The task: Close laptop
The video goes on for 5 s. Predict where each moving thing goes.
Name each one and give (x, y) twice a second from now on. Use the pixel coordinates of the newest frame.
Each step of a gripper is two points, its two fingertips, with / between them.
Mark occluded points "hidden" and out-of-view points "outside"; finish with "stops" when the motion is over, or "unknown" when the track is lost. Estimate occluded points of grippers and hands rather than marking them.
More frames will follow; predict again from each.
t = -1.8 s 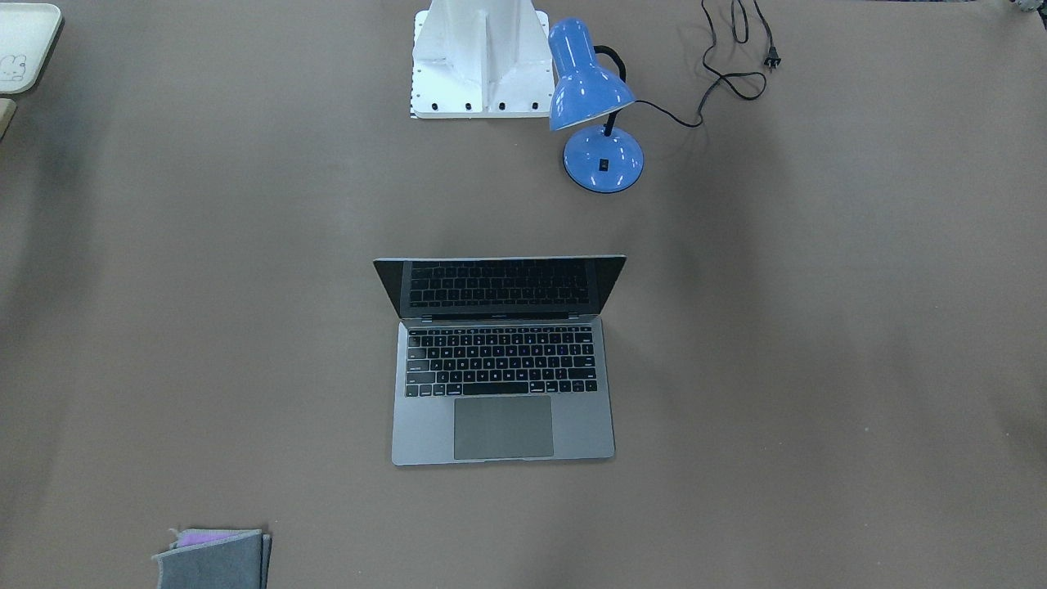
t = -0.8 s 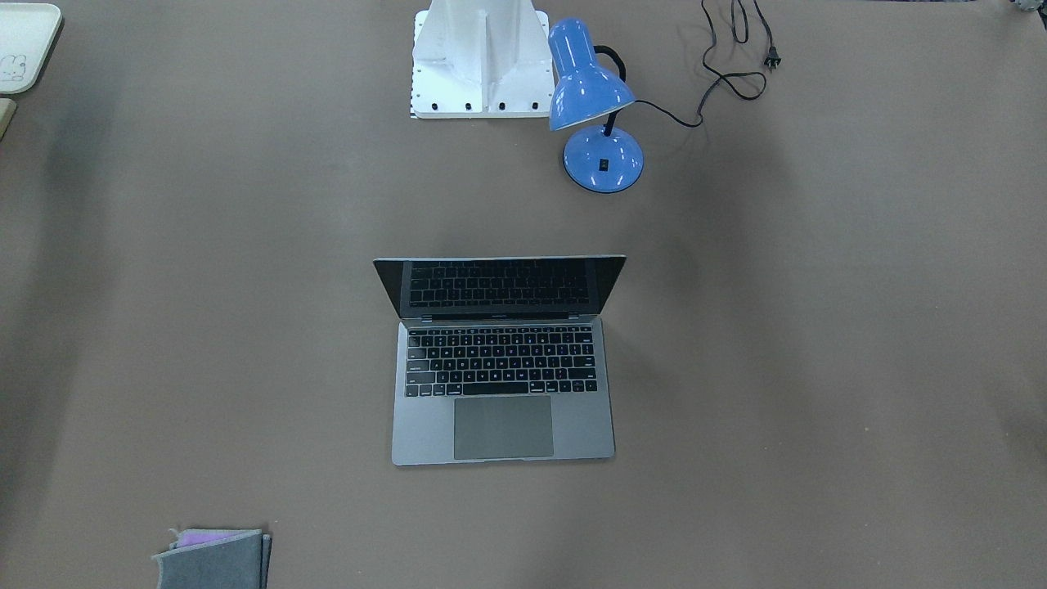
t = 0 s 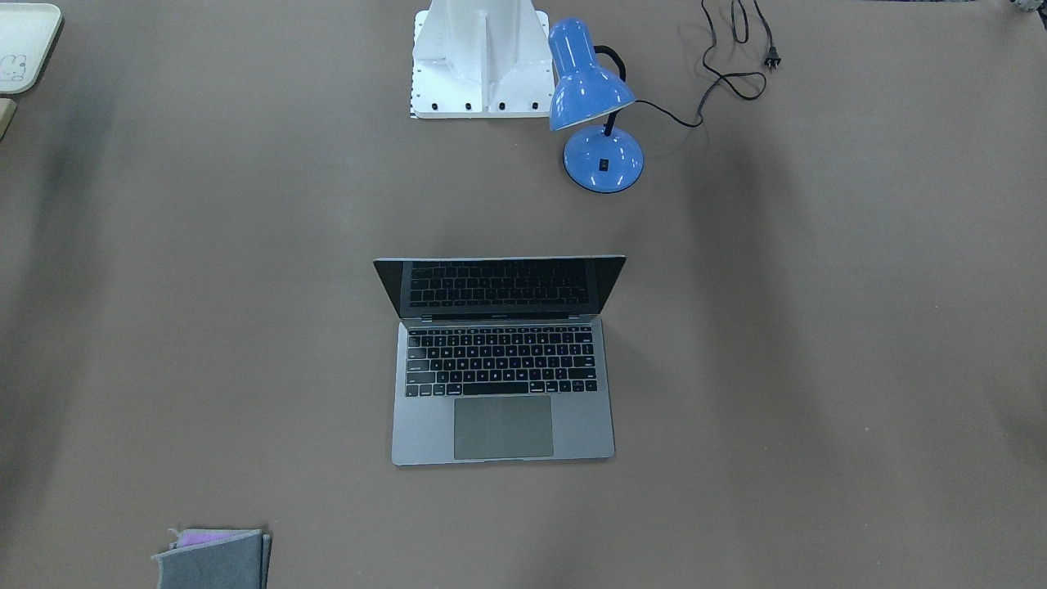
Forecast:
robot's left gripper: outside outside (963, 223)/(906, 187) (825, 222)/(768, 189) (742, 186)/(674, 165) (692, 202)/(623, 187) (649, 221)/(601, 214) (613, 227)/(613, 227) (602, 230)/(602, 230) (591, 237)/(591, 237) (581, 258)/(581, 258)
robot's right gripper: outside outside (92, 196)/(28, 217) (164, 164)/(96, 176) (292, 155)/(220, 156) (375, 155)/(308, 152) (394, 174)/(363, 172) (407, 193)/(407, 193) (415, 225)/(415, 225) (424, 252)/(424, 252) (424, 280)/(424, 280)

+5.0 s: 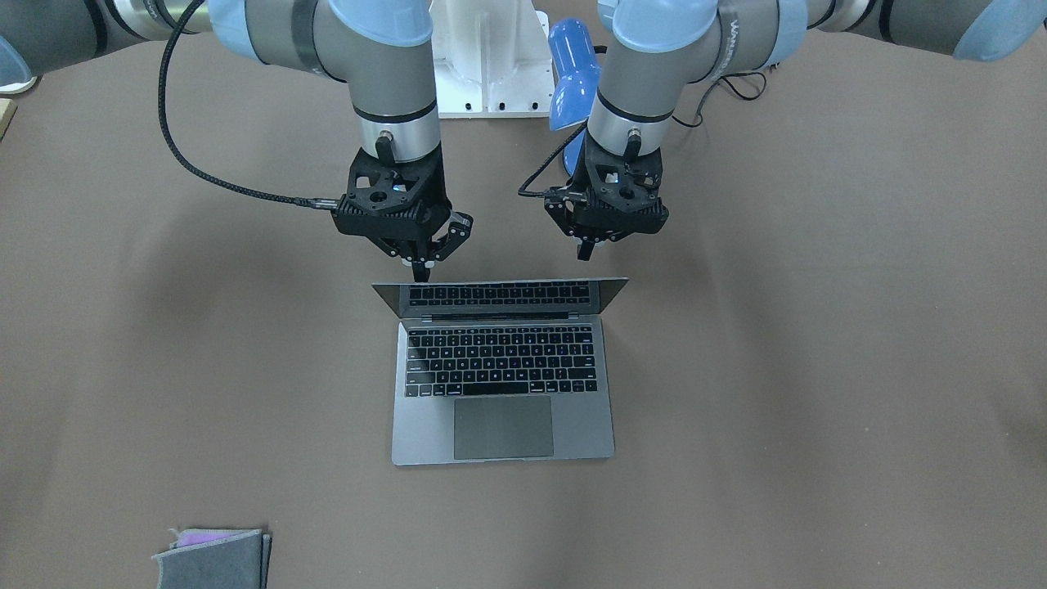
robot's left gripper: (582, 257)/(582, 257) (577, 290)/(577, 290) (593, 348)/(593, 348) (601, 396)/(601, 396) (611, 435)/(611, 435) (617, 458)/(617, 458) (608, 450)/(608, 450) (602, 445)/(602, 445) (607, 447)/(606, 447) (714, 389)/(672, 385) (1008, 295)/(922, 277)
robot's right gripper: (424, 278)/(424, 278) (426, 308)/(426, 308) (423, 332)/(423, 332) (439, 392)/(439, 392) (433, 436)/(433, 436) (436, 452)/(436, 452) (440, 444)/(440, 444) (440, 444)/(440, 444) (431, 459)/(431, 459) (326, 449)/(288, 452) (53, 388)/outside

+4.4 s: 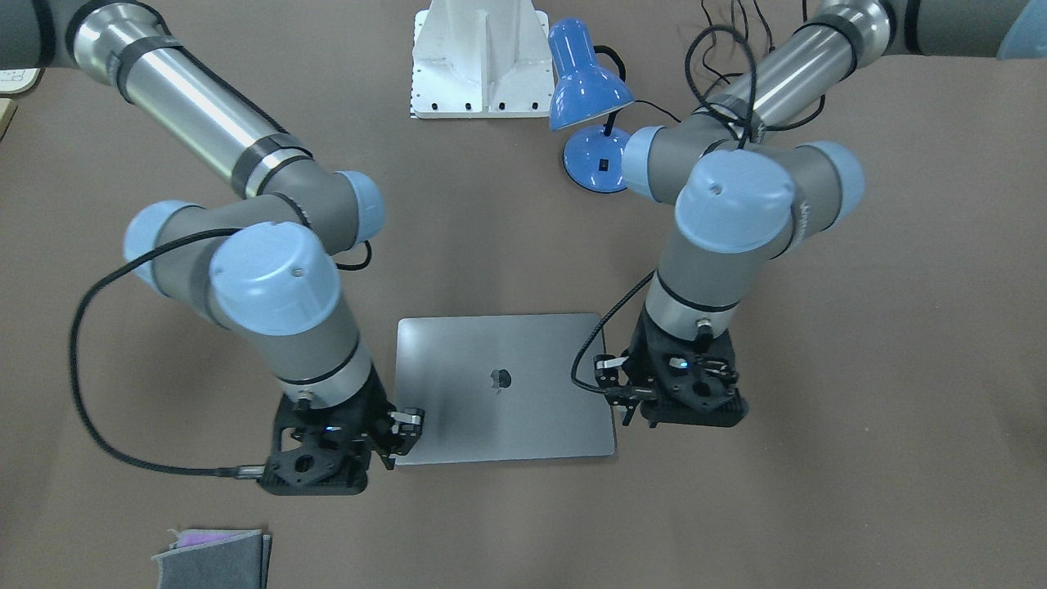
robot's left gripper: (684, 403)/(650, 400) (953, 309)/(869, 292) outside outside outside outside outside stops
robot's right gripper: (357, 456)/(326, 457) (109, 399)/(24, 418) outside outside outside outside outside outside stops

